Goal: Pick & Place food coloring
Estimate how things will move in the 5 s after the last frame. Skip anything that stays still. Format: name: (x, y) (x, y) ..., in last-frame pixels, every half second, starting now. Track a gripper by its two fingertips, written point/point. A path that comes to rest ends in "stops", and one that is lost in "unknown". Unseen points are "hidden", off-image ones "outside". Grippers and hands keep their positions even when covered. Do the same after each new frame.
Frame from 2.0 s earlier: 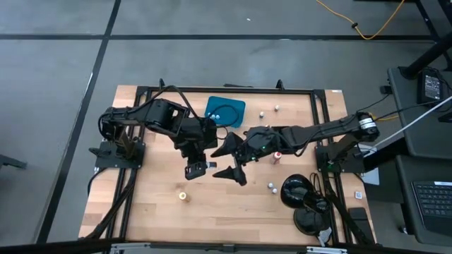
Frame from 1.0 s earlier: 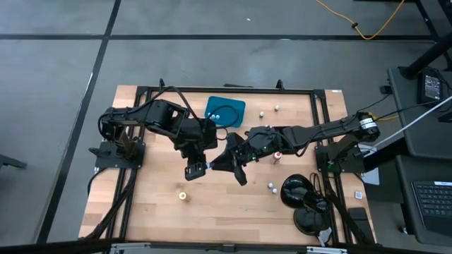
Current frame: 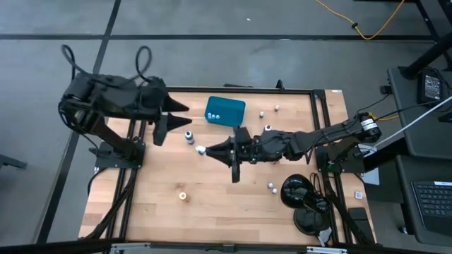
small dark bottle with white cap: (205, 151) (208, 135) (209, 134) (209, 136) (209, 137) (209, 136) (208, 136) (215, 117) (226, 99) (231, 89) hidden
robot's left gripper: (189, 109)/(191, 120) (194, 117)/(193, 132) (207, 126)/(204, 141) (206, 131)/(204, 139) (205, 133)/(204, 138) (205, 131)/(203, 139) (206, 132)/(206, 134) (209, 116)/(209, 119) (224, 96)/(225, 97) (227, 88)/(228, 89) (221, 91)/(223, 92)
robot's right gripper: (207, 152)/(207, 149) (209, 135)/(210, 132) (209, 136)/(210, 133) (209, 139)/(210, 135) (209, 139)/(210, 136) (209, 138)/(210, 135) (209, 139)/(211, 135) (233, 127)/(240, 113) (268, 130)/(278, 117) (271, 149)/(276, 138) (271, 156)/(275, 145)

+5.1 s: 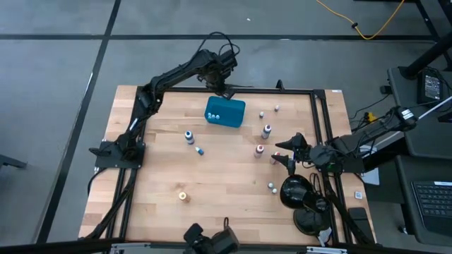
small dark bottle with white cap: hidden hidden hidden hidden hidden hidden hidden hidden hidden (215, 103) (200, 110)
robot's left gripper: (219, 93)/(220, 94) (219, 95)/(220, 96) (219, 100)/(220, 101) (223, 102)/(225, 103) (219, 102)/(220, 103) (220, 94)/(221, 96) (219, 96)/(220, 97) (217, 97)/(218, 99) (217, 97)/(218, 99) (214, 101)/(215, 103) (199, 108)/(199, 110)
robot's right gripper: (271, 156)/(275, 145) (271, 152)/(276, 142) (271, 152)/(276, 141) (271, 152)/(276, 141) (271, 152)/(276, 141) (272, 154)/(275, 142) (283, 137)/(289, 127) stops

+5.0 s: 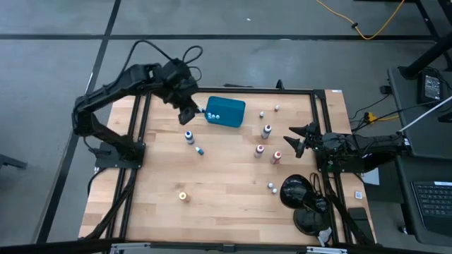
small dark bottle with white cap: (200, 110) hidden hidden hidden hidden (220, 114) stops
robot's left gripper: (199, 108)/(199, 110) (205, 102)/(206, 103) (216, 101)/(217, 102) (214, 109)/(216, 111) (211, 111)/(214, 113) (210, 107)/(215, 111) (203, 108)/(208, 112) (191, 119)/(196, 125) (189, 130)/(193, 138) stops

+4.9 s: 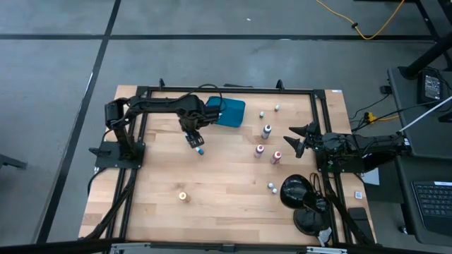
blue food coloring bottle: (189, 138) hidden hidden hidden hidden (212, 107) (212, 107) (213, 107) hidden (213, 107) (213, 107)
robot's left gripper: (187, 131)/(191, 138) (186, 133)/(188, 138) (188, 127)/(190, 132) (194, 110)/(196, 115) (207, 99)/(209, 103) (210, 99)/(212, 103) (209, 99)/(212, 105) (206, 93)/(211, 101) (215, 112)/(220, 123) (203, 165)/(204, 176) (187, 176)/(189, 188)

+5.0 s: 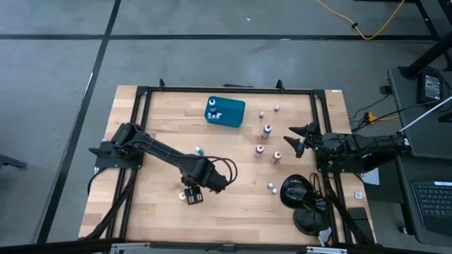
robot's left gripper: (187, 176)/(189, 188) (185, 184)/(189, 195) (183, 190)/(189, 201) (180, 190)/(185, 201) (181, 191)/(184, 198) (183, 187)/(186, 193) (195, 148)/(198, 153) (210, 108)/(214, 112) (223, 103)/(225, 107) (220, 99)/(221, 104) (217, 101)/(218, 106)

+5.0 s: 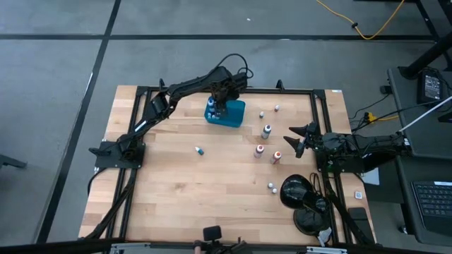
robot's left gripper: (217, 101)/(218, 106) (216, 100)/(217, 107) (220, 98)/(222, 106) (216, 89)/(224, 97) (205, 97)/(217, 99) (199, 137)/(211, 133) (192, 154)/(202, 147) (204, 145)/(213, 138) (197, 153)/(205, 146) stops

